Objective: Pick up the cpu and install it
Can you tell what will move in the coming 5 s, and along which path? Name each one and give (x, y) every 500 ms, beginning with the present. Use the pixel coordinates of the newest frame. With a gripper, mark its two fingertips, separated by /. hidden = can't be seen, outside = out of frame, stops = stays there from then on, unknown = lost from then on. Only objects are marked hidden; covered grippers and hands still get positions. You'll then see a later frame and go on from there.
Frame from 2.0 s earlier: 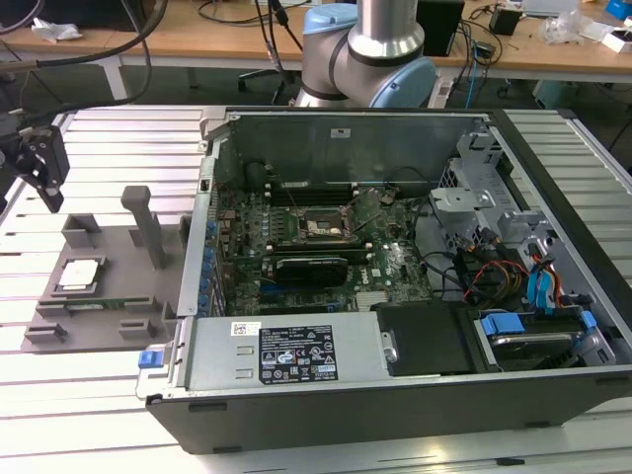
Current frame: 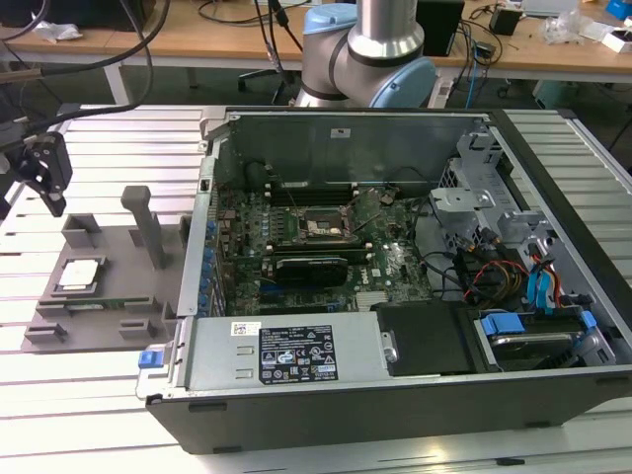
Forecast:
gripper: (65, 215)/(14, 218) (65, 216)/(14, 219) (66, 217)/(15, 220) (66, 218)/(16, 221) (67, 220)/(17, 222) (68, 221)/(18, 223) (68, 222)/(19, 224) (69, 223)/(20, 226) stops

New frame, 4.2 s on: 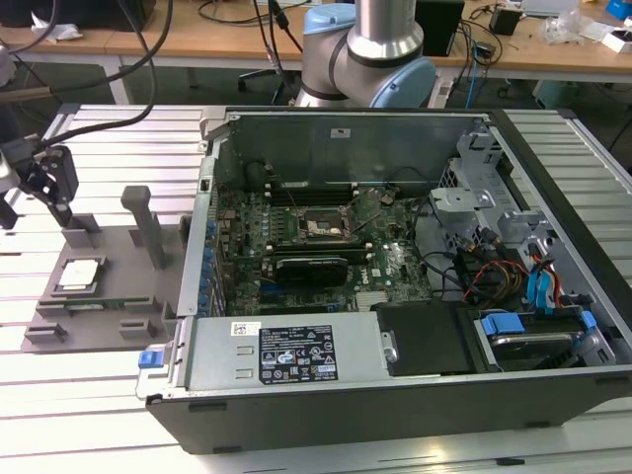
gripper: (70, 225)/(21, 227) (71, 226)/(22, 228) (72, 227)/(23, 230) (73, 229)/(24, 232) (75, 232)/(26, 235) (84, 240)/(37, 242) (90, 246)/(44, 249) (94, 253)/(49, 256) (98, 259)/(53, 261) (101, 264)/(57, 267) (103, 269)/(60, 272)

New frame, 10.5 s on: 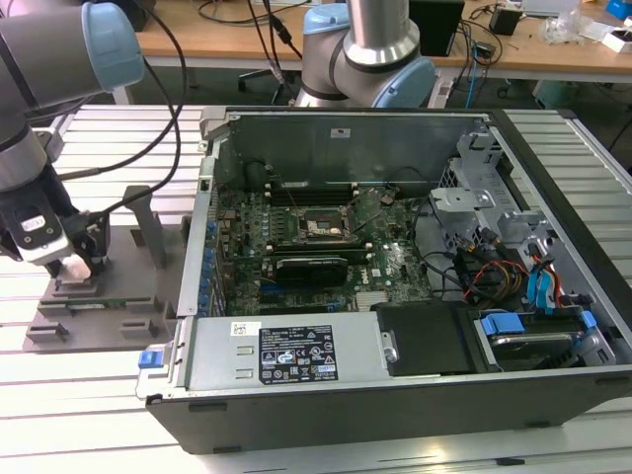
silver square CPU: (75, 268) (74, 266) (73, 264) (71, 262) (70, 260) (69, 258) (68, 256) (66, 255) stops
gripper: (99, 273)/(65, 275) (99, 271)/(64, 274) (98, 270)/(63, 272) (97, 268)/(62, 270) (95, 266)/(60, 268) (94, 264)/(59, 266) (93, 262)/(58, 265) (93, 261)/(57, 263) stops

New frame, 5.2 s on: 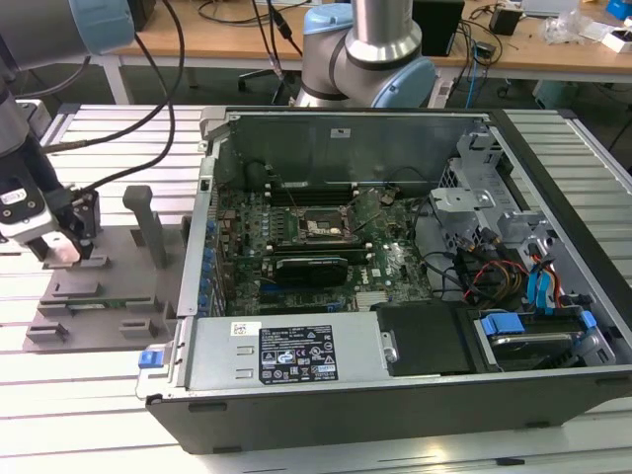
silver square CPU: (63, 251) (61, 248) (59, 246) (56, 243) (55, 240) (53, 238) (51, 235) (49, 234) (48, 232) stops
gripper: (90, 257)/(54, 259) (89, 255)/(53, 257) (88, 253)/(51, 255) (86, 250)/(49, 252) (84, 246)/(46, 249) (82, 243)/(44, 245) (80, 241)/(42, 243) (79, 239)/(41, 241) (78, 238)/(40, 240) stops

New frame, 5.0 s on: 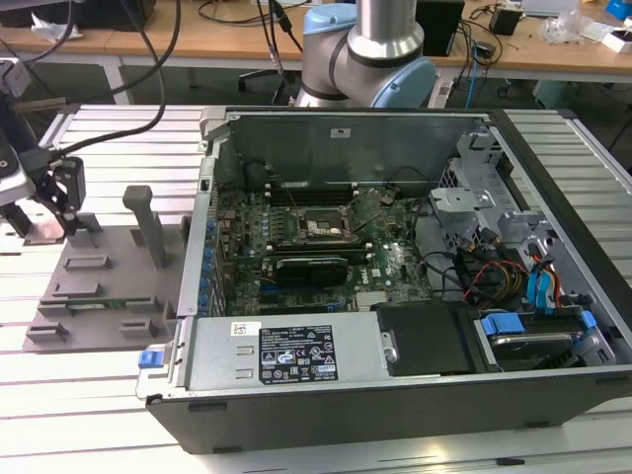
silver square CPU: (45, 229) (43, 227) (42, 225) (40, 223) (38, 220) (36, 217) (34, 215) (33, 213) (31, 211) (30, 209) (28, 206)
gripper: (76, 234)/(38, 236) (75, 232)/(36, 235) (74, 230)/(35, 232) (73, 228)/(33, 230) (71, 225)/(31, 227) (70, 223)/(29, 225) (68, 221)/(28, 223) (67, 218)/(26, 220) (66, 217)/(25, 219) stops

